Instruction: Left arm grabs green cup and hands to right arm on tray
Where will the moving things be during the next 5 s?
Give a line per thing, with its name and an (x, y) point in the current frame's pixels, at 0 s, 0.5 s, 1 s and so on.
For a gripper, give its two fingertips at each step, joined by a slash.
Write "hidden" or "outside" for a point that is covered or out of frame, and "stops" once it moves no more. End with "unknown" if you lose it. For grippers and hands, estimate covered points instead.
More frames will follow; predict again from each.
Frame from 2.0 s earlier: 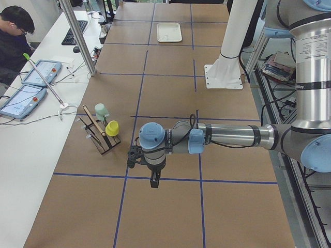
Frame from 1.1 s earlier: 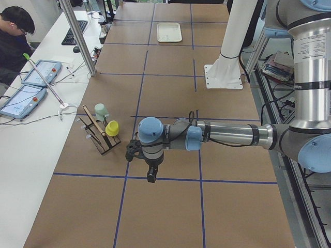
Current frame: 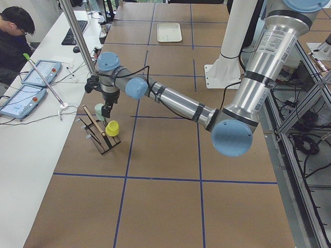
pale green cup: (101, 111) (101, 111) (101, 111) (101, 111) (101, 111) (101, 104) (101, 95) (104, 90) (117, 92) (130, 84) hidden
robot's left gripper: (108, 117)/(115, 104) (98, 108)/(104, 97) (98, 109)/(103, 99) (98, 113)/(103, 102) (97, 114)/(102, 104) (97, 111)/(100, 104) (95, 101)/(99, 93) (100, 90)/(103, 82) (114, 96)/(114, 87) (131, 90)/(130, 80) (152, 75)/(149, 66)
robot's right gripper: (169, 6)/(168, 2) (169, 6)/(168, 2) (169, 6)/(168, 2) (169, 6)/(168, 2) (169, 6)/(168, 2) (169, 6)/(168, 2) (170, 6)/(168, 2) (168, 4)/(166, 1) (165, 7)/(163, 5) (161, 18)/(160, 17) (163, 25)/(162, 30)

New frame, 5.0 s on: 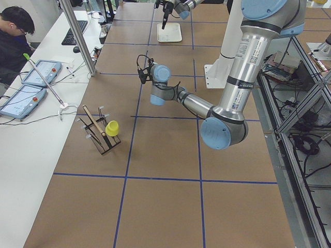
robot's left gripper: (153, 74)/(150, 65) (161, 60)/(159, 51) (172, 52)/(169, 43) (177, 51)/(174, 43) (176, 52)/(173, 44) (175, 53)/(172, 45) (175, 53)/(172, 45) (175, 53)/(172, 45) (175, 53)/(172, 45) (174, 56)/(170, 45) (165, 59)/(160, 47)
robot's right gripper: (164, 26)/(163, 30) (174, 26)/(172, 36) (177, 25)/(176, 37) (173, 28)/(174, 40) (172, 29)/(172, 41) (171, 31)/(172, 43) (172, 34)/(173, 44) (173, 38)/(174, 46) (173, 41)/(173, 45) stops

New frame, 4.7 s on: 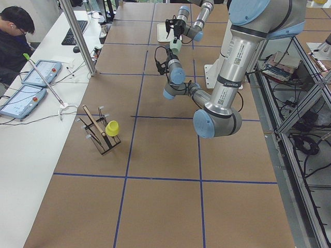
pale green cup: (175, 47) (172, 50) (169, 54) (166, 43) (164, 33) (162, 23) (166, 21) (167, 24) (167, 26) stops
robot's left gripper: (171, 57)/(167, 46) (157, 62)/(151, 50) (143, 82)/(139, 69) (135, 110)/(135, 97) (131, 135)/(136, 122) (139, 165)/(146, 149) (152, 174)/(157, 156) stops
robot's right gripper: (174, 43)/(174, 43) (173, 44)/(173, 45) (167, 53)/(167, 54) (166, 49)/(167, 48) (164, 36)/(164, 36) (163, 26)/(163, 26) (168, 25)/(167, 24) (167, 30)/(167, 29) (169, 33)/(169, 31) (170, 27)/(169, 22) (171, 11)/(169, 7)

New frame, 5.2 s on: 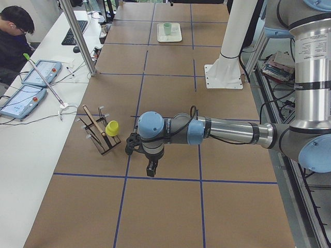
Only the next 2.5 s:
robot's left gripper: (153, 173)/(158, 155) (157, 176)/(162, 157) (161, 179)/(165, 160) (165, 181)/(168, 162) stops

